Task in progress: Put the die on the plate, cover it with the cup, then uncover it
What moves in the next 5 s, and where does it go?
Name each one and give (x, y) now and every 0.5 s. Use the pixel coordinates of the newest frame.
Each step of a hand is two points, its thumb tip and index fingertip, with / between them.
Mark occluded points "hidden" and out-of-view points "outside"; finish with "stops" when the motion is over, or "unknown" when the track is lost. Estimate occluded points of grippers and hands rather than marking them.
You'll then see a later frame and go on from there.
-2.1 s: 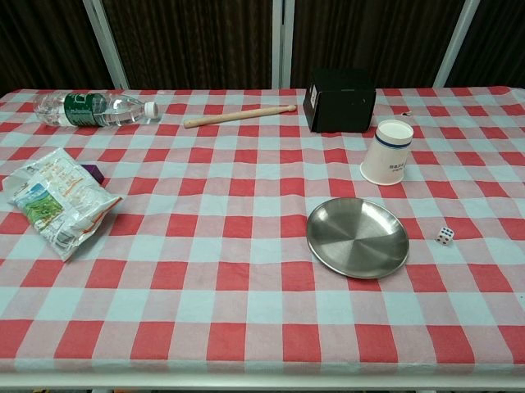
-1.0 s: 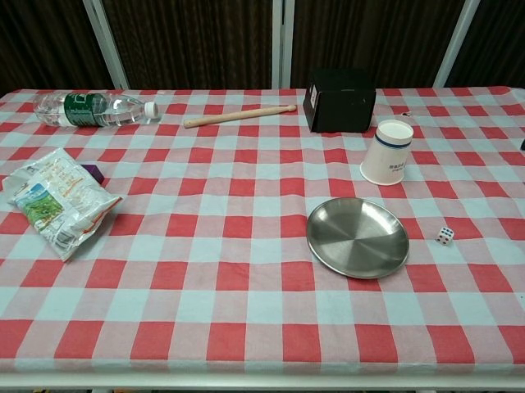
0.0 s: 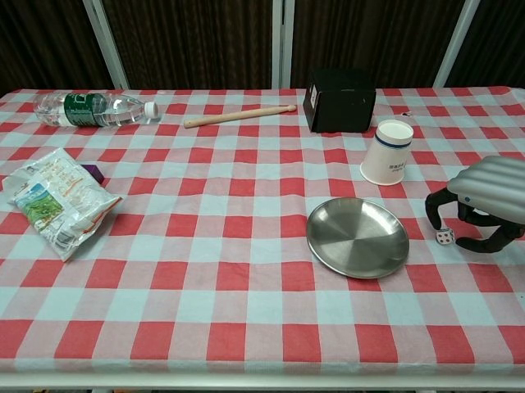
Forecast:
white die: (445, 237) (441, 229) (399, 222) (365, 221) (357, 221) (357, 221) (357, 221) (357, 221) (357, 221) hidden hidden
white paper cup: (386, 154) (386, 154) (386, 154) (386, 154) (386, 154) (386, 154) (385, 152) (379, 156) (361, 189) (356, 218) (359, 226)
silver and black robot hand: (457, 242)/(438, 228) (451, 233)/(434, 222) (409, 225)/(393, 215) (390, 215)/(355, 175) (412, 183)/(372, 119) (426, 149)/(407, 105) (406, 148)/(390, 119) (398, 149)/(382, 121) (389, 183)/(357, 149) (383, 212)/(349, 181) (386, 221)/(351, 190)

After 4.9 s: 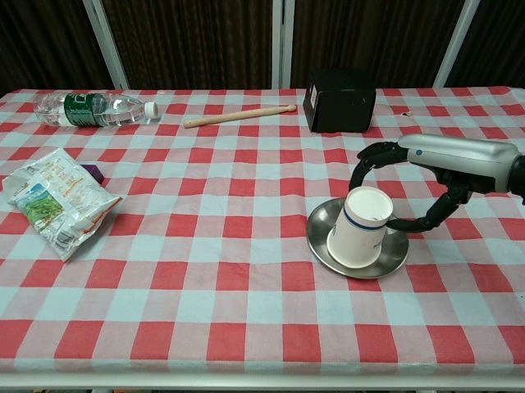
white paper cup: (359, 228) (359, 218) (356, 220) (357, 228) (362, 214) (363, 221) (365, 225) (362, 232) (362, 219) (361, 215) (360, 214)
round steel plate: (358, 237) (357, 241) (357, 242) (356, 243) (356, 246) (356, 246) (356, 246) (356, 249) (356, 250) (358, 247) (358, 246)
silver and black robot hand: (386, 223)/(351, 192) (385, 213)/(352, 183) (383, 215)/(349, 184) (385, 222)/(349, 192) (389, 210)/(355, 179) (390, 215)/(355, 185) (393, 219)/(358, 189) (392, 226)/(354, 195) (390, 214)/(354, 183) (390, 210)/(355, 180) (389, 208)/(355, 179)

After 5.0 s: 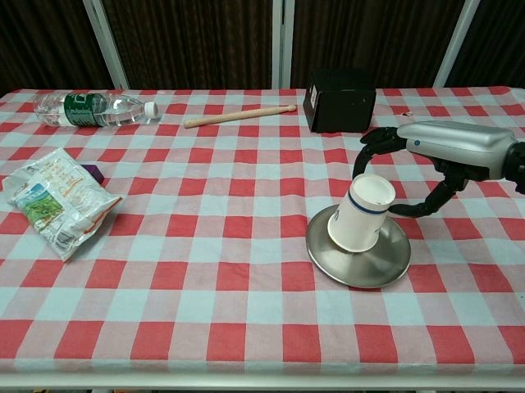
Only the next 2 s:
white paper cup: (360, 214) (362, 216) (368, 176) (401, 161) (401, 169)
silver and black robot hand: (389, 208)/(355, 179) (391, 211)/(357, 182) (400, 172)/(367, 138) (424, 156)/(402, 127) (463, 131)/(437, 87)

